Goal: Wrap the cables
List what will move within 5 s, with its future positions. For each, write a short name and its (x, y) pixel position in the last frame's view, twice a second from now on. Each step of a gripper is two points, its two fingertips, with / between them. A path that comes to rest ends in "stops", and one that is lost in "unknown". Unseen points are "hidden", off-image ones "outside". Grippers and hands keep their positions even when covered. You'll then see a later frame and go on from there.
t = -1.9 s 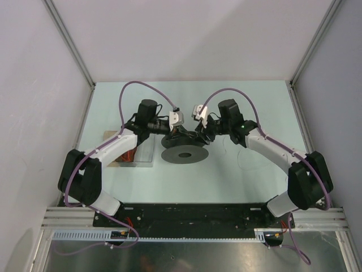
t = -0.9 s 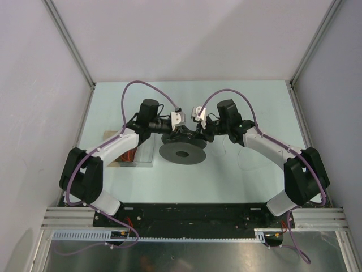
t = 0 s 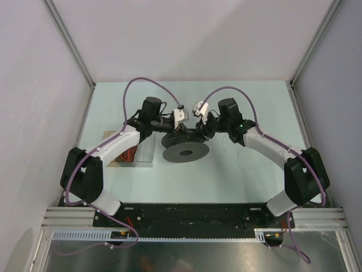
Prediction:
dark grey spool: (185, 146) (180, 125) (182, 114) (182, 112) (181, 85) (159, 61) (144, 66) (151, 85) (166, 98) (183, 115) (189, 116)
thin white cable: (238, 154) (238, 146) (235, 143) (233, 142) (230, 134) (227, 126) (225, 127) (231, 131) (230, 120) (238, 105) (242, 98)
robot's left gripper: (189, 133)/(189, 133) (182, 111)/(182, 111) (181, 97)/(181, 97) (180, 96)/(180, 96) (175, 67)/(175, 67) (142, 52)/(142, 52) (127, 58)/(127, 58) (134, 75)/(134, 75) (164, 85)/(164, 85) (187, 106)/(187, 106) (188, 100)/(188, 100)
robot's right gripper: (194, 133)/(197, 126) (222, 125)/(232, 111) (222, 135)/(228, 121) (215, 137)/(223, 126) (220, 128)/(220, 128) (229, 133)/(229, 133) (225, 131)/(225, 131) (216, 118)/(216, 118) (218, 87)/(218, 87) (236, 65)/(236, 65) (249, 72)/(249, 72)

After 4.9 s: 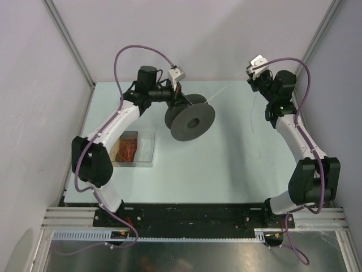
dark grey spool: (190, 117) (184, 108) (187, 72) (187, 85) (186, 131) (181, 142) (175, 141) (173, 137) (172, 137) (172, 137) (169, 138)
thin white cable: (242, 97) (242, 99) (222, 113) (214, 131) (216, 160) (217, 163) (217, 163) (217, 163) (217, 163) (217, 163) (221, 156)
robot's left gripper: (189, 102)/(189, 102) (183, 91)/(183, 91) (179, 48)/(179, 48) (179, 52)/(179, 52) (185, 115)/(185, 115) (183, 132)/(183, 132) (177, 128)/(177, 128) (174, 123)/(174, 123) (173, 123)/(173, 123) (173, 123)/(173, 123) (170, 124)/(170, 124)
robot's right gripper: (249, 70)/(249, 70) (255, 81)/(257, 80) (245, 101)/(259, 90) (233, 110)/(244, 99) (232, 118)/(241, 106) (222, 132)/(227, 120) (234, 153)/(237, 147) (237, 163)/(241, 159) (236, 167)/(240, 165) (237, 167)/(243, 163) (244, 159)/(244, 159)

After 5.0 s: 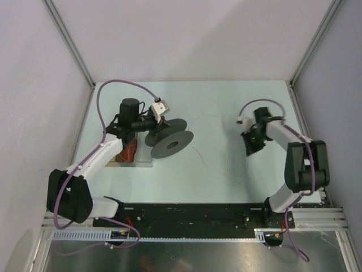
dark grey spool: (169, 138) (176, 145) stops
thin white cable: (222, 156) (233, 138) (232, 133) (229, 135) (229, 134) (229, 133) (228, 131) (227, 134) (221, 140) (219, 141) (219, 141)
robot's left gripper: (170, 125)/(170, 125) (178, 132)/(178, 133) (180, 100)/(184, 110) (194, 107)/(197, 115) (196, 115)/(196, 115) (195, 118)/(195, 118) (192, 117)/(192, 117) (174, 108)/(179, 120) (163, 117)/(171, 131) (168, 122)/(174, 136) (173, 129)/(177, 136)
robot's right gripper: (248, 154)/(248, 154) (247, 100)/(247, 100) (215, 108)/(215, 108) (197, 113)/(197, 113) (195, 115)/(195, 115) (201, 118)/(204, 104) (201, 120)/(202, 113) (197, 118)/(197, 118) (188, 127)/(188, 127) (185, 127)/(185, 127) (183, 126)/(183, 126)

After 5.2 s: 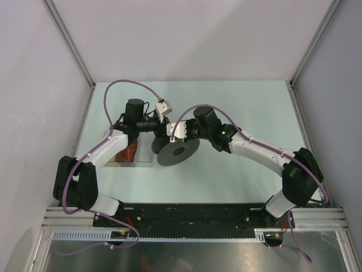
dark grey spool: (175, 146) (175, 145) (174, 141) (174, 132) (177, 122) (177, 108) (178, 97) (178, 94) (178, 92) (176, 91) (176, 83)
thin white cable: (218, 141) (218, 140) (220, 137) (222, 131) (223, 126) (220, 120) (218, 116) (216, 116) (214, 114) (213, 113) (208, 116)
robot's left gripper: (175, 128)/(177, 132) (175, 130)/(175, 130) (175, 129)/(175, 129) (173, 106)/(173, 106) (176, 100)/(176, 100) (177, 100)/(177, 100) (172, 76)/(172, 76) (170, 73)/(170, 73) (169, 71)/(169, 71) (167, 70)/(167, 70) (166, 68)/(166, 68)
robot's right gripper: (183, 125)/(183, 125) (184, 125)/(184, 125) (185, 125)/(185, 124) (212, 113)/(222, 95) (213, 106)/(223, 89) (216, 105)/(227, 87) (200, 122)/(209, 108) (184, 121)/(190, 108) (184, 115)/(185, 113) (198, 107)/(198, 107) (200, 107)/(200, 107)

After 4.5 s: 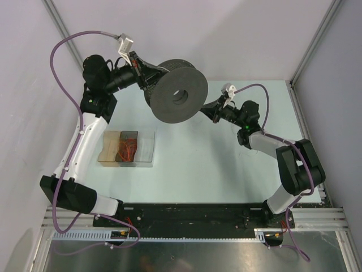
dark grey spool: (176, 91) (176, 82) (176, 74) (176, 55) (171, 57) (166, 61) (168, 86) (177, 107) (183, 86) (182, 71) (180, 68)
thin white cable: (213, 113) (208, 116) (204, 118) (203, 115) (200, 116) (197, 117) (201, 120) (213, 120) (221, 111) (216, 105) (213, 102)
robot's left gripper: (167, 70)/(167, 70) (166, 67)/(166, 67) (161, 61)/(161, 61) (159, 38)/(159, 38) (158, 30)/(158, 30) (150, 33)/(150, 33) (167, 75)/(167, 75) (177, 103)/(177, 103) (175, 69)/(175, 69) (171, 50)/(171, 50) (168, 48)/(168, 48)
robot's right gripper: (199, 107)/(199, 107) (199, 108)/(199, 108) (190, 111)/(190, 111) (188, 120)/(196, 104) (190, 114)/(199, 100) (188, 112)/(188, 112) (188, 120)/(188, 120) (207, 89)/(207, 89) (218, 88)/(220, 85) (210, 112)/(218, 99) (226, 108)/(237, 98)

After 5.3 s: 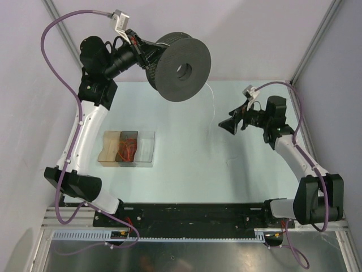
dark grey spool: (178, 67) (176, 68) (174, 78) (171, 95) (168, 97) (173, 106) (186, 123) (191, 111) (193, 83) (189, 56) (187, 48)
thin white cable: (213, 102) (210, 103) (200, 116) (196, 123) (193, 122) (191, 124) (199, 115) (205, 107) (205, 90) (198, 69) (192, 51)
robot's left gripper: (166, 46)/(166, 46) (162, 49)/(162, 49) (155, 56)/(155, 56) (164, 89)/(164, 89) (154, 79)/(154, 79) (159, 95)/(159, 95) (182, 110)/(182, 110) (186, 97)/(186, 97) (182, 68)/(182, 68) (171, 41)/(171, 41) (168, 34)/(168, 34)
robot's right gripper: (219, 124)/(228, 114) (206, 123)/(208, 120) (193, 142)/(193, 142) (202, 123)/(202, 123) (204, 132)/(204, 132) (198, 134)/(198, 134) (200, 97)/(200, 97) (221, 93)/(221, 93) (223, 102)/(225, 99) (220, 114)/(228, 102) (223, 107)/(234, 94)

